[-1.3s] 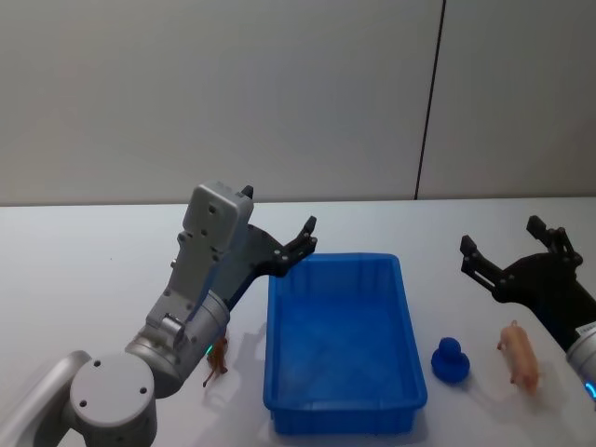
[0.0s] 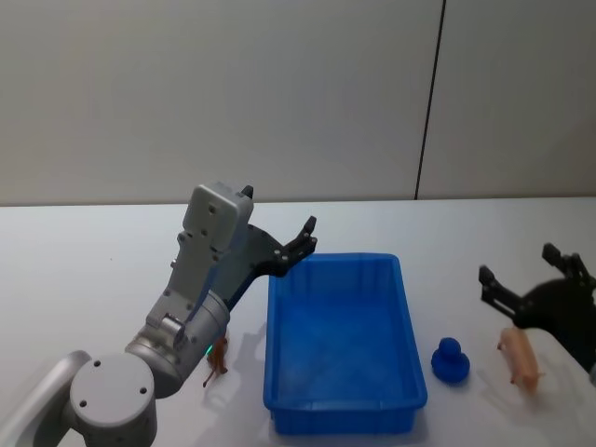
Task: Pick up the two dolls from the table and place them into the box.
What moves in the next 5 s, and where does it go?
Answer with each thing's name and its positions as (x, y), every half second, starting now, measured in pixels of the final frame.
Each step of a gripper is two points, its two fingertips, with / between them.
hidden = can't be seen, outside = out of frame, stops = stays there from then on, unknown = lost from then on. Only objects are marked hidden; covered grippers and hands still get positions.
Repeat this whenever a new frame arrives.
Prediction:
pink toy pig: (519, 356) (519, 356) (519, 356) (519, 356) (519, 356) (512, 345) (475, 307) (438, 269) (384, 302) (364, 339) (369, 342)
robot's right gripper: (484, 277)/(543, 255) (501, 327)/(557, 303) (507, 367)/(560, 343) (499, 381)/(550, 357) (499, 371)/(535, 355) (504, 363)/(523, 355) (493, 318)/(512, 309) (446, 279)/(464, 267) (379, 282)/(394, 266) (347, 298)/(378, 264) (381, 303)/(422, 264)

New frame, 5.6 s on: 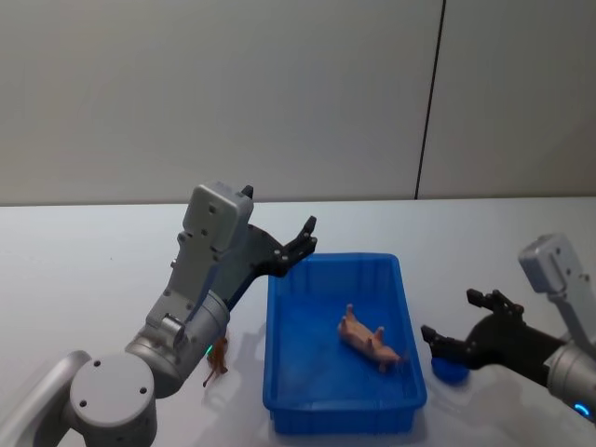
blue toy duck: (450, 361) (450, 361) (450, 361) (447, 351) (440, 314) (407, 292) (356, 337) (328, 364) (301, 390) stops
robot's left gripper: (250, 188)/(309, 218) (250, 188)/(309, 218) (250, 188)/(309, 218) (250, 188)/(309, 218) (250, 188)/(309, 218) (250, 188)/(309, 218) (250, 188)/(309, 218) (250, 188)/(309, 218) (250, 188)/(309, 218) (225, 205)/(285, 232) (181, 256)/(241, 279)
robot's right gripper: (426, 334)/(468, 299) (436, 365)/(477, 331) (431, 383)/(467, 352) (436, 366)/(456, 349) (433, 326)/(450, 313) (395, 296)/(408, 283) (357, 312)/(382, 282) (372, 313)/(411, 271) (430, 314)/(473, 277) (453, 318)/(497, 282) (460, 318)/(504, 283)

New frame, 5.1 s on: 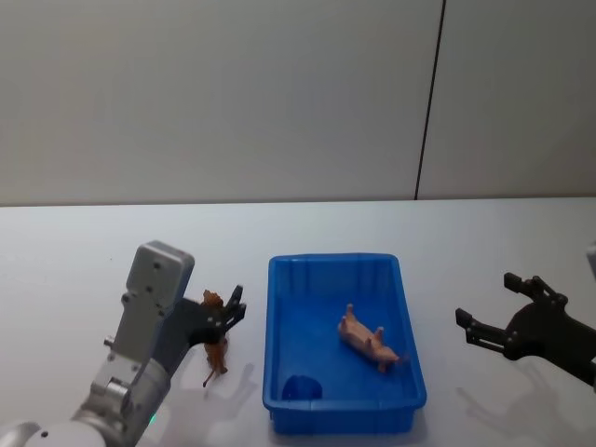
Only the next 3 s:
brown toy lion: (215, 332) (215, 332) (216, 331) (218, 329) (219, 322) (217, 290) (246, 239)
robot's left gripper: (175, 266)/(236, 288) (168, 298)/(226, 319) (180, 309)/(234, 330) (192, 323)/(240, 342) (207, 330)/(232, 340) (204, 303)/(221, 310) (219, 235)/(237, 244)

